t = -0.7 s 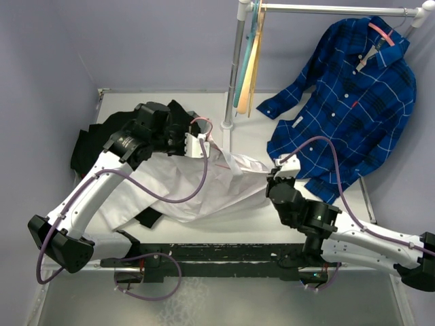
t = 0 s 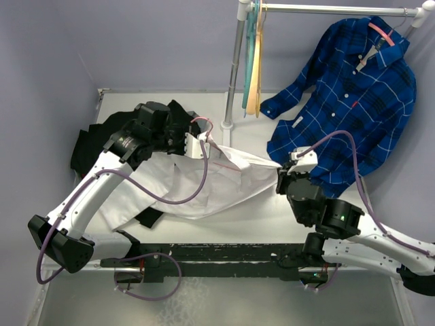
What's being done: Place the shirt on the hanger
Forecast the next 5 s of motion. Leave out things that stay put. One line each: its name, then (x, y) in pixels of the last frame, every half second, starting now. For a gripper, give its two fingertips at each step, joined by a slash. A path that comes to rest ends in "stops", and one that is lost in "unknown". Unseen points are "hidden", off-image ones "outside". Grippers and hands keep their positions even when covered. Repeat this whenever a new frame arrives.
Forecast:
pink wire hanger: (210, 151) (208, 149) (207, 151) (207, 153) (206, 156) (206, 157) (205, 154) (206, 153) (207, 156) (209, 161) (212, 164)
bunch of teal and tan hangers: (253, 60) (257, 60) (259, 60) stops
robot's left gripper: (193, 138)/(193, 138) (195, 136)/(195, 136) (195, 141)/(195, 141) (196, 140)/(196, 141) (196, 146)/(196, 146) (196, 146)/(196, 146) (193, 145)/(193, 145) (192, 140)/(192, 140) (197, 148)/(197, 149) (198, 153)/(197, 153) (207, 155)/(207, 155)
robot's right gripper: (279, 166)/(279, 166) (263, 171)/(287, 167) (244, 177)/(265, 154) (243, 197)/(251, 172) (244, 185)/(251, 164) (240, 178)/(240, 177) (231, 178)/(231, 177) (228, 178)/(229, 175) (225, 172)/(226, 167) (222, 167)/(222, 166) (239, 176)/(239, 175)

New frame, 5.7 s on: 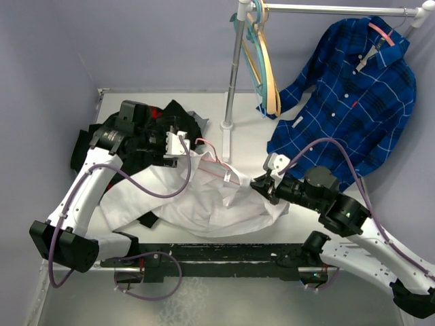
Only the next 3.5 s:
white shirt: (196, 196) (203, 191) (212, 191) (224, 188) (244, 173) (266, 146) (293, 125) (307, 116)
pink wire hanger: (215, 166) (232, 154) (258, 154) (276, 150) (293, 125) (316, 83) (342, 55) (349, 42)
robot's left gripper: (179, 130)/(177, 157) (182, 127)/(188, 154) (170, 91)/(186, 118) (167, 98)/(183, 124) (162, 99)/(179, 126) (161, 100)/(178, 127) stops
robot's right gripper: (248, 181)/(248, 181) (252, 170)/(252, 170) (265, 181)/(265, 181) (279, 173)/(279, 173) (300, 145)/(301, 145) (319, 110)/(319, 110) (346, 91)/(346, 91) (356, 71)/(356, 71)

